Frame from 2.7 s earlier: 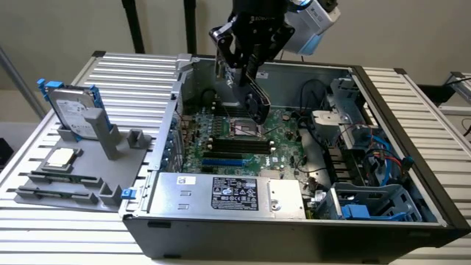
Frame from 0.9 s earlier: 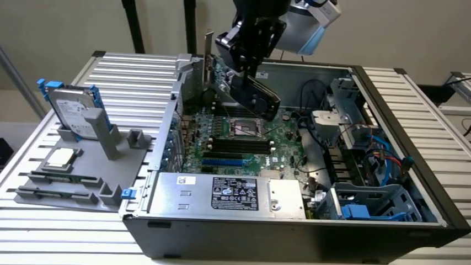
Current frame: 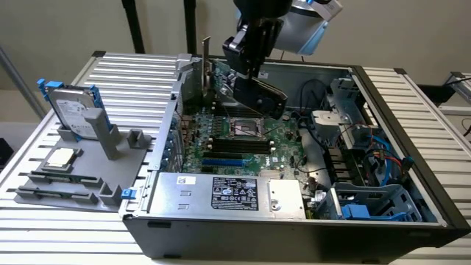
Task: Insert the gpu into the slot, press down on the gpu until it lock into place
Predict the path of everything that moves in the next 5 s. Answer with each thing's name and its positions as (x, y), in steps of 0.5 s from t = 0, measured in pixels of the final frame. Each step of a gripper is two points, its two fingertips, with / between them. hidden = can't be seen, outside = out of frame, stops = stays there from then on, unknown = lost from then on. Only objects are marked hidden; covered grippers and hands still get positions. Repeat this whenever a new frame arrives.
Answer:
graphics card with black cooler: (244, 91) (244, 91) (244, 92) (244, 93) (243, 95) (242, 97) (241, 100) (239, 105) (237, 112) (234, 119) (232, 124)
gripper: (249, 81)/(244, 86) (250, 82)/(246, 87) (250, 84)/(246, 89) (249, 86)/(246, 92) (248, 88)/(247, 94) (248, 90)/(247, 96) (246, 93)/(246, 99) (244, 99)/(244, 105) (242, 106)/(241, 112) (239, 113)/(239, 120) (238, 118)/(238, 124)

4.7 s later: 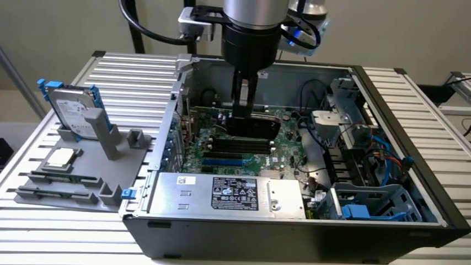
graphics card with black cooler: (233, 121) (231, 126) (230, 130) (229, 133) (228, 135) (226, 137) (225, 139) (224, 141) (223, 142) stops
gripper: (239, 115)/(238, 122) (238, 119)/(237, 126) (236, 122)/(235, 129) (235, 126)/(234, 132) (234, 129)/(233, 136) (233, 132)/(232, 138) (231, 134)/(230, 140) (230, 134)/(230, 141) (230, 135)/(229, 142) stops

